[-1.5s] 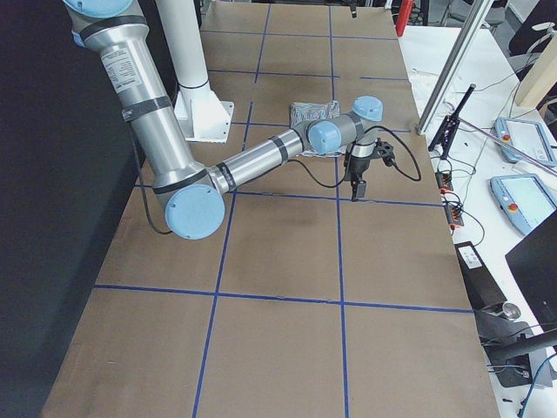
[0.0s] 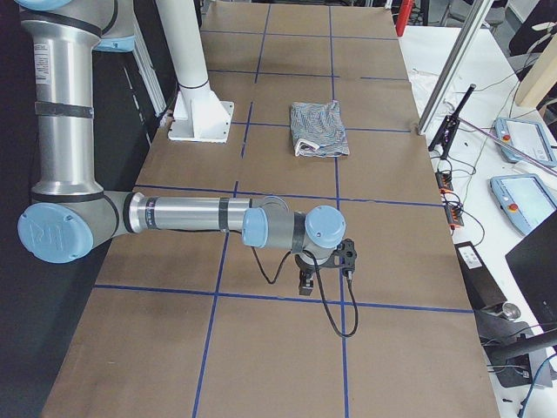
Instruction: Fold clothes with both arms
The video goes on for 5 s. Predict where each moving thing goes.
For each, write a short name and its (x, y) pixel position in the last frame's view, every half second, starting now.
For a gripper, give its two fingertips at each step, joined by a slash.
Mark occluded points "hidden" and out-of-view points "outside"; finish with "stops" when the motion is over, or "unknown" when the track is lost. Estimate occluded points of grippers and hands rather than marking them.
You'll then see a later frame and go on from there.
robot's right gripper: (304, 256)/(303, 286) (299, 264)/(299, 296) (301, 261)/(301, 293) (301, 262)/(301, 293) (305, 263)/(303, 294) (312, 261)/(311, 293) (317, 259)/(317, 290) stops

